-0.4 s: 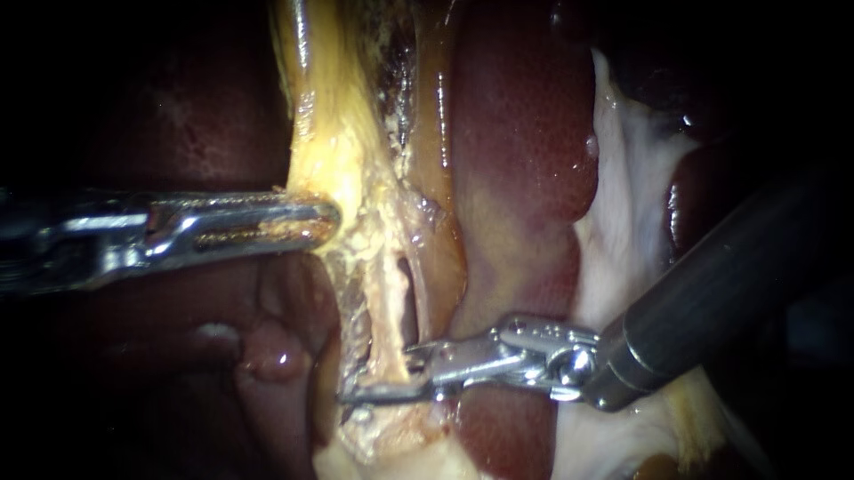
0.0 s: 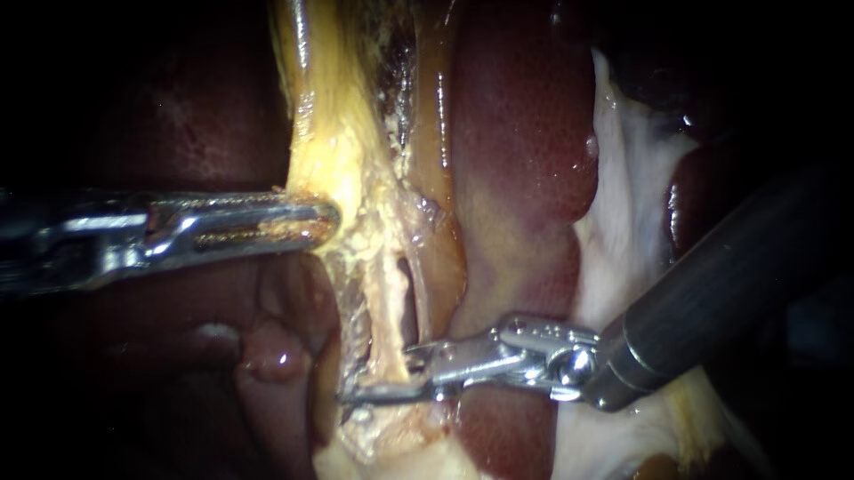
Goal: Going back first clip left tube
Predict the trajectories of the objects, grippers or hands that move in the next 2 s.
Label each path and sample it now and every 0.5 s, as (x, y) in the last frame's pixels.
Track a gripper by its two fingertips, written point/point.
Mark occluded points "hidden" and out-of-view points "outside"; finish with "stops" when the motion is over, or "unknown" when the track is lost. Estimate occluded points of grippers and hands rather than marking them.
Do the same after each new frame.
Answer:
yellow gallbladder with duct: (339, 153) (339, 153) (335, 152) (348, 150) (356, 149)
left gripper: (339, 212)/(331, 235) (339, 212)/(331, 235) (332, 209)/(326, 233) (345, 204)/(338, 227) (352, 201)/(346, 223)
right gripper: (351, 381)/(340, 397) (378, 340)/(355, 413) (436, 299)/(446, 383) (475, 253)/(485, 343) (498, 225)/(508, 319)

